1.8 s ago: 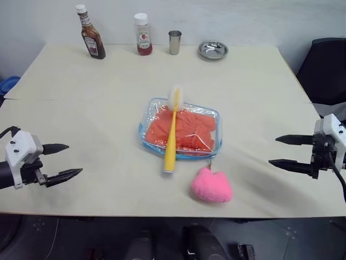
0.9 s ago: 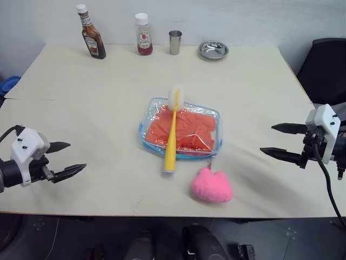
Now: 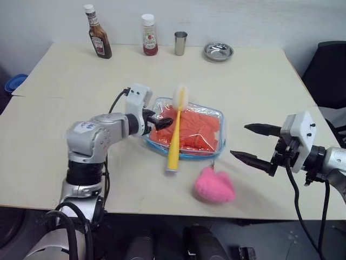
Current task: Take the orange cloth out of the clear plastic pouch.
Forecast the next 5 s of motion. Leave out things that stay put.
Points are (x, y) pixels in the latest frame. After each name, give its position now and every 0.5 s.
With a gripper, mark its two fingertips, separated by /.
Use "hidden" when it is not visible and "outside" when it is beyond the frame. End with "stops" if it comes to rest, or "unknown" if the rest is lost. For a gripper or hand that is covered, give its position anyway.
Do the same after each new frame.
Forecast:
yellow sponge brush: (177, 130) (177, 130) (112, 138) (48, 147) (34, 151) (37, 152) stops
clear plastic pouch with blue trim: (185, 129) (185, 129) (186, 129) (187, 128) (187, 128) (185, 128) (183, 128) (172, 133) (163, 136) stops
orange cloth: (185, 130) (185, 130) (186, 130) (187, 130) (186, 129) (184, 129) (183, 128) (172, 133) (163, 136) stops
pink plush charm: (215, 186) (215, 186) (216, 186) (218, 187) (217, 186) (215, 185) (213, 185) (214, 184) (215, 184) (199, 184) (184, 183)
left gripper: (156, 113)/(173, 120) (182, 115)/(190, 119) (121, 125)/(125, 128) (60, 134)/(60, 137) (73, 134)/(71, 142) (119, 128)/(115, 144) (156, 127)/(152, 147) (146, 141)/(144, 152) (137, 152)/(137, 156) (141, 151)/(140, 160) (145, 150)/(144, 164)
right gripper: (244, 126)/(230, 151) (243, 130)/(229, 154) (229, 130)/(218, 157) (214, 130)/(208, 159) (214, 131)/(206, 159) (220, 135)/(211, 162) (229, 139)/(217, 165) (230, 151)/(220, 179) (232, 165)/(225, 193) (215, 171)/(210, 191) (198, 177)/(195, 189)

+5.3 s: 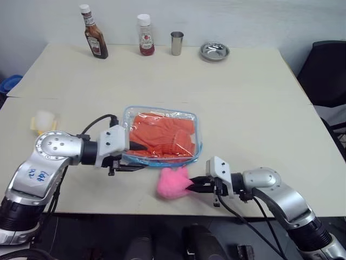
clear plastic pouch with blue trim: (162, 136) (161, 136) (160, 136) (159, 136) (159, 136) (169, 137) (169, 141) (168, 140) (172, 140) (175, 140) (185, 138)
orange cloth: (161, 136) (161, 136) (160, 136) (160, 136) (160, 136) (170, 137) (170, 140) (169, 140) (172, 140) (175, 140) (184, 138)
pink plush charm: (175, 183) (176, 183) (176, 182) (174, 182) (154, 181) (112, 174) (106, 165) (107, 163) (109, 163) (110, 163) (122, 162)
left gripper: (148, 149)/(145, 167) (165, 166)/(161, 184) (167, 178)/(162, 191) (163, 179)/(160, 184) (141, 178)/(140, 182) (99, 172)/(98, 176) (91, 162)/(91, 170) (93, 154)/(96, 170) (131, 145)/(129, 163) (149, 144)/(145, 157) (161, 146)/(162, 150)
right gripper: (188, 180)/(185, 188) (200, 174)/(199, 195) (208, 152)/(208, 173) (192, 144)/(195, 159) (195, 151)/(196, 153) (206, 152)/(207, 155) (208, 155)/(211, 164) (216, 151)/(217, 176) (215, 153)/(213, 180) (213, 156)/(210, 183) (204, 153)/(202, 173)

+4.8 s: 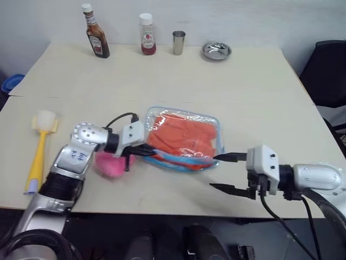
clear plastic pouch with blue trim: (183, 139) (189, 136) (187, 134) (188, 133) (193, 133) (198, 134) (207, 134) (222, 132) (206, 126) (188, 130) (190, 150)
orange cloth: (182, 140) (188, 136) (186, 134) (187, 138) (189, 149) (192, 160) (191, 176) (193, 179) (203, 186) (239, 162) (263, 140)
pink plush charm: (114, 163) (133, 161) (133, 161) (133, 161) (134, 160) (134, 160) (138, 158) (154, 155) (158, 151) (158, 165) (155, 187)
left gripper: (155, 149)/(156, 153) (171, 142)/(171, 146) (172, 142)/(173, 145) (172, 141)/(173, 144) (169, 137)/(169, 141) (166, 134)/(166, 137) (170, 130)/(170, 133) (188, 137)/(188, 141) (172, 125)/(172, 129) (155, 135)/(155, 138) (154, 154)/(156, 159)
right gripper: (213, 158)/(209, 184) (190, 146)/(191, 156) (184, 147)/(182, 156) (184, 153)/(182, 160) (191, 165)/(191, 171) (198, 177)/(199, 181) (206, 192)/(208, 195) (206, 191)/(208, 195) (217, 200)/(219, 203) (249, 176)/(249, 179) (266, 154)/(263, 161)

